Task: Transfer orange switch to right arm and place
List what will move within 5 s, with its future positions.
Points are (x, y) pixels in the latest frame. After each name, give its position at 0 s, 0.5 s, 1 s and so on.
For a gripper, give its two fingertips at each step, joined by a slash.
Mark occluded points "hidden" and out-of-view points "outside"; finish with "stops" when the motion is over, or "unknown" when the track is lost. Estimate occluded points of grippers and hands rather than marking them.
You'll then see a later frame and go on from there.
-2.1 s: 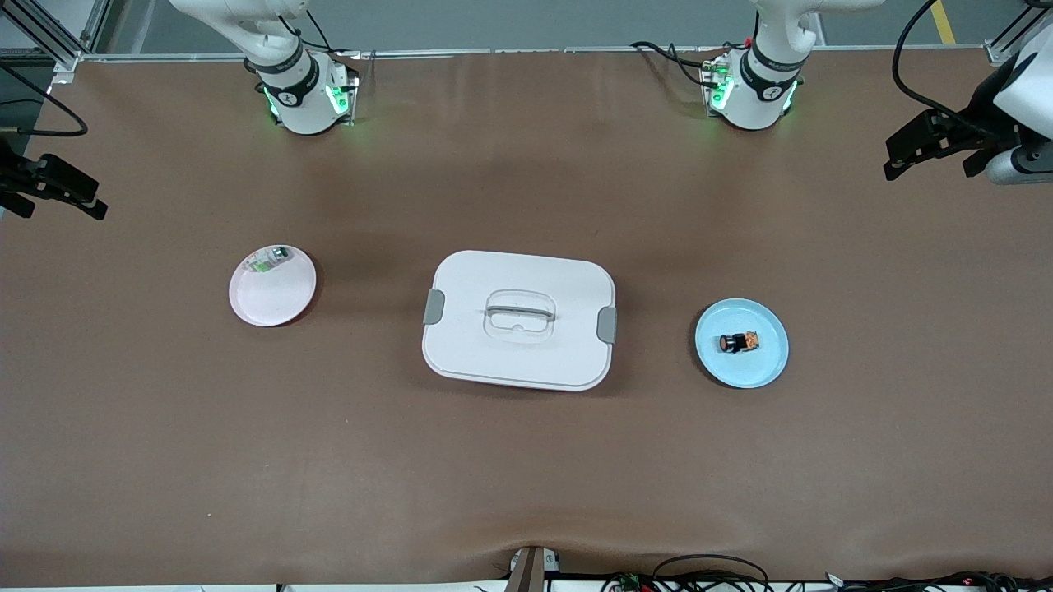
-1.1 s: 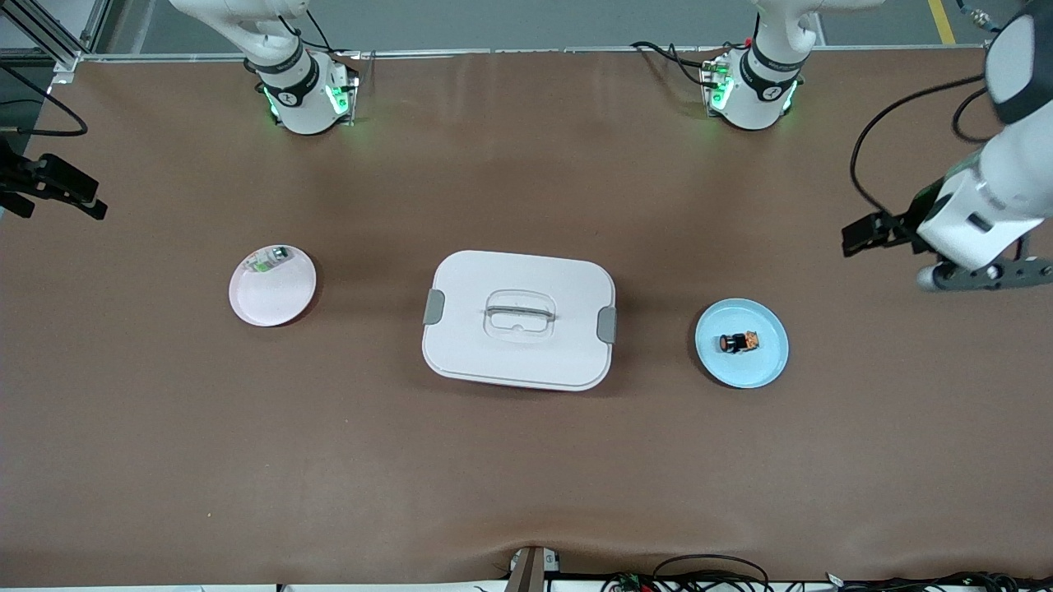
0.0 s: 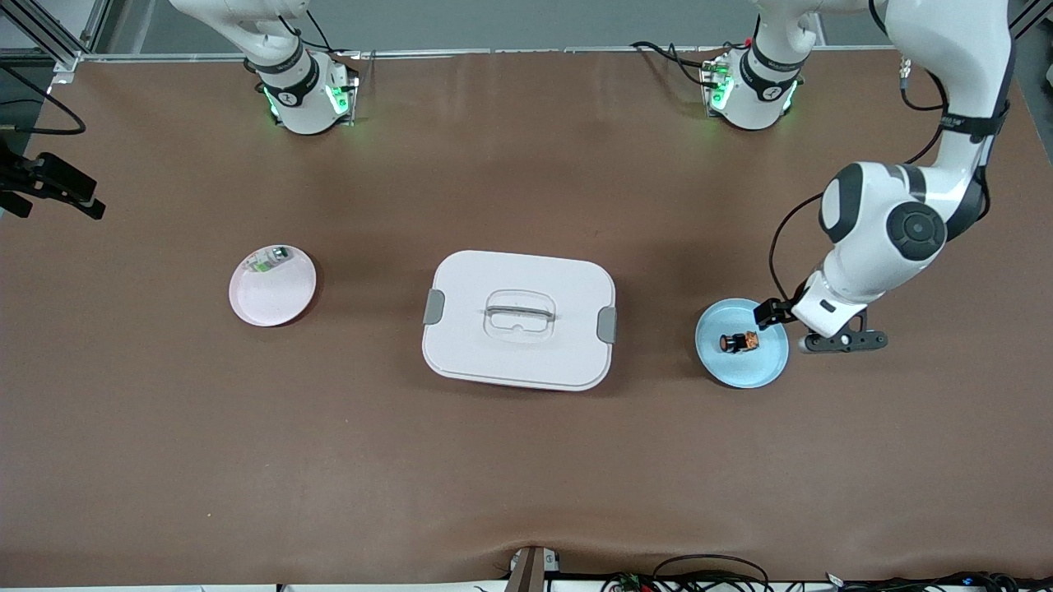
orange and black switch: (739, 342) (739, 342) (739, 342) (737, 342) (734, 341) (730, 339) (698, 318) (626, 294) (535, 264) (490, 249) (475, 245)
robot's left gripper: (762, 327)/(809, 324) (738, 340)/(781, 339) (722, 345)/(764, 341) (718, 346)/(759, 343) (723, 349)/(754, 346) (713, 350)/(745, 343) (684, 334)/(718, 321) (610, 311)/(637, 290) (517, 283)/(539, 254) (475, 270)/(493, 237) (455, 265)/(473, 233)
robot's right gripper: (32, 212)/(100, 213) (31, 211)/(99, 213) (31, 211)/(99, 213) (31, 211)/(99, 213) (32, 211)/(100, 213) (33, 211)/(101, 213) (80, 213)/(147, 209) (243, 196)/(305, 186) (370, 210)/(419, 203) (428, 222)/(465, 217) (435, 229)/(469, 228)

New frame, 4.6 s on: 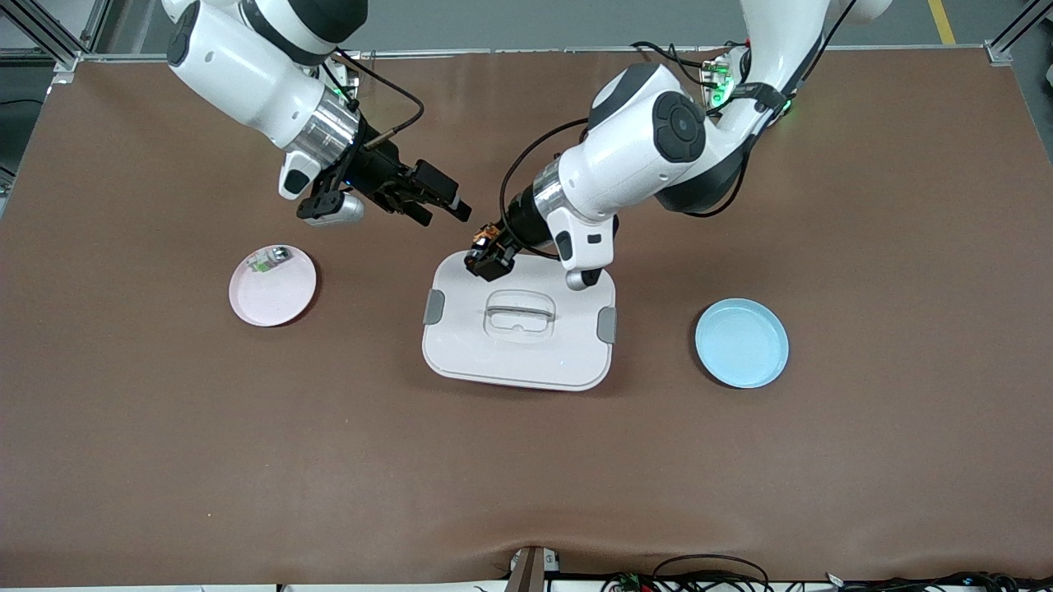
orange and black switch: (484, 247) (474, 245) (465, 243) (463, 241) (461, 240) (456, 242) (424, 247) (344, 258) (246, 280) (250, 287) (272, 291)
robot's left gripper: (471, 269)/(489, 237) (454, 264)/(472, 232) (452, 264)/(470, 233) (449, 263)/(467, 231) (446, 262)/(465, 230) (445, 264)/(464, 228) (449, 272)/(471, 227) (556, 300)/(580, 254) (681, 312)/(721, 275) (792, 294)/(847, 268) (857, 247)/(926, 233)
robot's right gripper: (431, 221)/(468, 217) (437, 232)/(472, 231) (453, 242)/(489, 242) (460, 242)/(490, 242) (474, 243)/(488, 242) (472, 242)/(486, 242) (454, 239)/(469, 238) (341, 254)/(359, 246) (230, 286)/(245, 271) (238, 304)/(250, 290) (258, 303)/(265, 289)

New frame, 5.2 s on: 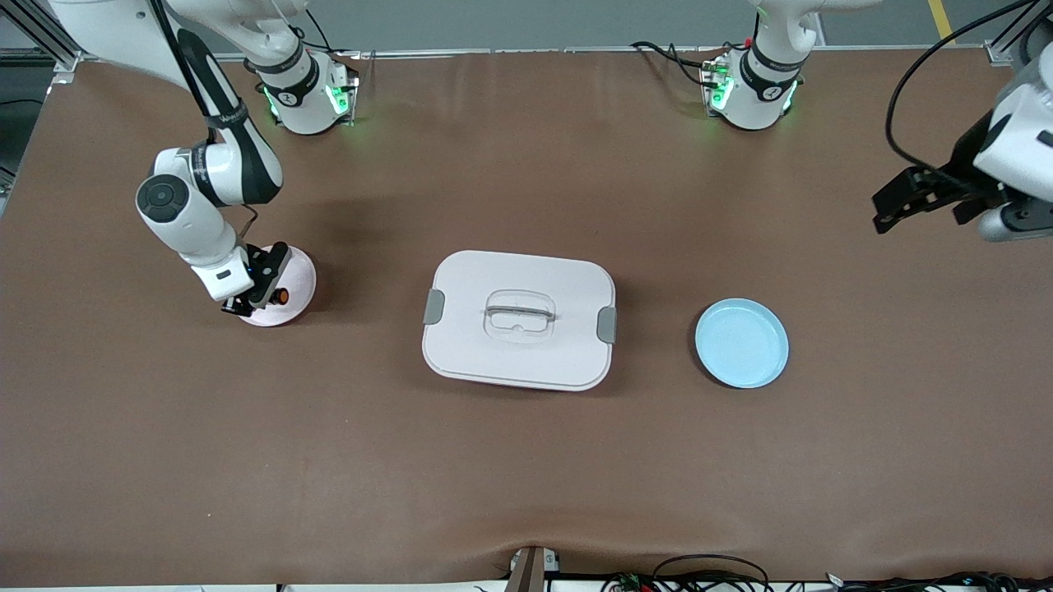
robot's left gripper: (881, 226)/(954, 218) (900, 196)/(974, 189) (895, 197)/(969, 191) stops
robot's right gripper: (259, 308)/(266, 294) (260, 309)/(266, 295) (263, 306)/(268, 293) (256, 317)/(270, 284) (241, 323)/(271, 291) (220, 311)/(259, 285) (194, 299)/(242, 287) (174, 297)/(226, 295) (134, 276)/(192, 276) (85, 247)/(147, 250) (63, 238)/(127, 244)

